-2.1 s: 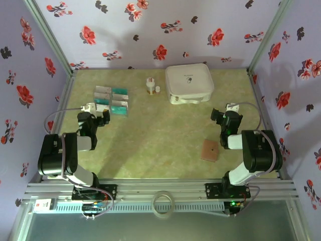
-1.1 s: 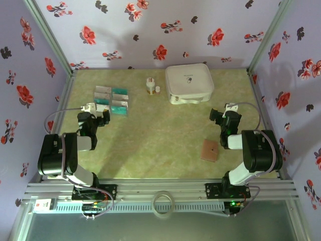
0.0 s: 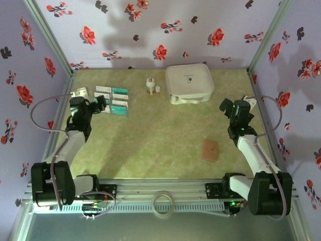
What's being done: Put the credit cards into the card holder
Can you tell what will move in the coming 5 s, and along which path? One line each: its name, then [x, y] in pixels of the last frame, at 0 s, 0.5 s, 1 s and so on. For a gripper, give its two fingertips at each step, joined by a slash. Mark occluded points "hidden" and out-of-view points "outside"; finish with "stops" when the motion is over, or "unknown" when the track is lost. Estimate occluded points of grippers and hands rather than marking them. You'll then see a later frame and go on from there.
brown leather card holder: [210, 151] [210, 151] [210, 151] [209, 150] [205, 148] [191, 140] [187, 139] [187, 139] [187, 139] [187, 139] [184, 138]
robot's left gripper: [82, 101]/[100, 97] [114, 111]/[132, 110] [125, 115]/[143, 115] [126, 116]/[144, 115] [126, 116]/[144, 116] [127, 117]/[145, 116] [128, 118]/[146, 117] [129, 118]/[147, 118] stops
robot's right gripper: [229, 102]/[244, 112] [215, 132]/[227, 143] [212, 142]/[224, 153] [206, 144]/[218, 155] [197, 142]/[211, 151] [169, 128]/[183, 135] [182, 133]/[196, 140] [184, 137]/[198, 144] [168, 131]/[182, 137] [183, 131]/[197, 138] [181, 136]/[196, 143]

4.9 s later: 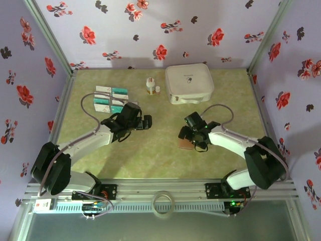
brown leather card holder: [187, 139] [173, 134] [172, 133] [172, 133] [172, 134] [170, 133] [170, 131] [164, 121] [157, 111] stops
robot's left gripper: [131, 120]/[148, 119] [131, 120]/[149, 119] [131, 120]/[149, 119] [132, 121]/[149, 121] [132, 122]/[149, 121] [132, 122]/[149, 122] [133, 117]/[151, 117] [136, 112]/[148, 104] [146, 111]/[156, 101] [151, 105]/[157, 98] [152, 104]/[156, 99]
robot's right gripper: [183, 136]/[198, 143] [165, 132]/[180, 137] [170, 135]/[181, 140] [171, 139]/[176, 142] [171, 138]/[175, 141] [173, 140]/[173, 140] [173, 136]/[173, 136] [167, 126]/[167, 126] [159, 117]/[159, 117] [158, 118]/[158, 118] [159, 120]/[159, 120]

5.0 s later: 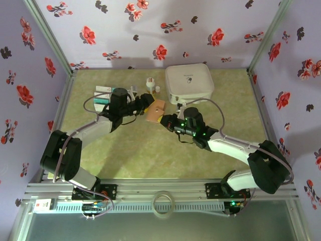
brown leather card holder: [155, 111] [157, 111] [158, 110] [156, 109] [157, 110] [157, 110] [153, 111] [150, 111] stops
robot's left gripper: [152, 104]/[156, 99] [152, 105]/[156, 100] [154, 103]/[156, 101] [157, 105]/[160, 102] [157, 105]/[160, 102] [158, 103]/[159, 102] [151, 102]/[152, 102] [148, 103]/[149, 103] stops
robot's right gripper: [159, 120]/[159, 120] [160, 119]/[160, 119] [160, 119]/[160, 119] [160, 118]/[160, 118] [162, 120]/[162, 120] [162, 118]/[164, 120] [166, 109]/[176, 114] [153, 110]/[165, 113] [153, 111]/[164, 113] [170, 117]/[181, 120] [160, 109]/[168, 112]

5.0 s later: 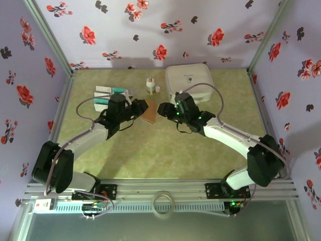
brown leather card holder: [149, 111] [148, 113] [152, 118] [153, 126] [150, 127] [152, 129] [156, 130] stops
robot's left gripper: [147, 104]/[148, 104] [147, 106]/[148, 105] [147, 115]/[152, 110] [148, 121]/[153, 116] [145, 127]/[150, 122] [144, 128]/[150, 122] [139, 129]/[145, 123] [134, 129]/[142, 124] [135, 130]/[145, 126] [138, 129]/[148, 126] [139, 128]/[150, 126]
robot's right gripper: [160, 109]/[167, 112] [162, 114]/[162, 114] [158, 111]/[158, 111] [152, 115]/[152, 115] [154, 121]/[154, 121] [153, 115]/[153, 115] [151, 122]/[151, 122] [151, 122]/[151, 122] [158, 119]/[158, 119] [162, 119]/[162, 119] [166, 120]/[166, 120]

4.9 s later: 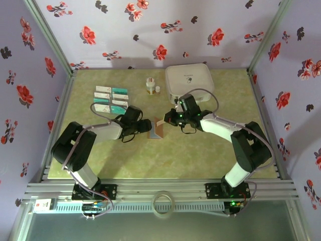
brown leather card holder: [155, 129] [158, 129] [161, 129] [162, 129] [163, 130] [165, 131] [166, 131] [166, 131] [166, 130] [166, 129] [168, 128]
robot's left gripper: [139, 128]/[149, 126] [140, 128]/[151, 127] [140, 128]/[151, 128] [142, 129]/[153, 130] [143, 129]/[154, 130] [143, 130]/[155, 130] [143, 126]/[153, 124] [148, 128]/[154, 125] [150, 125]/[153, 123] [152, 123]/[152, 123] [163, 118]/[163, 118]
robot's right gripper: [165, 119]/[165, 119] [172, 122]/[172, 122] [181, 126]/[182, 127] [184, 125]/[189, 127] [169, 122]/[169, 122] [175, 132]/[175, 132] [174, 132]/[174, 132] stops

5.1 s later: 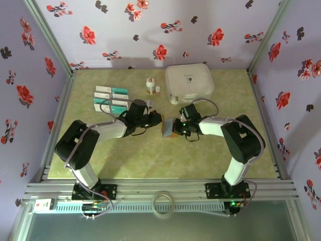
brown leather card holder: [169, 128] [167, 130] [166, 133] stops
robot's left gripper: [162, 119]/[162, 118] [154, 122]/[154, 122] [149, 125]/[154, 124] [142, 129]/[149, 129] [139, 129]/[148, 130] [148, 120]/[159, 122] [138, 130]/[149, 132] [138, 130]/[149, 133] [143, 123]/[154, 124] [148, 126]/[157, 127] [150, 130]/[158, 131]
robot's right gripper: [172, 130]/[172, 130] [182, 125]/[182, 125] [171, 127]/[171, 127] [172, 132]/[172, 132] [172, 132]/[172, 132] [172, 132]/[172, 132] [172, 132]/[172, 132] [172, 130]/[172, 130] [171, 124]/[176, 126] [172, 127]/[175, 128] [171, 126]/[172, 126]

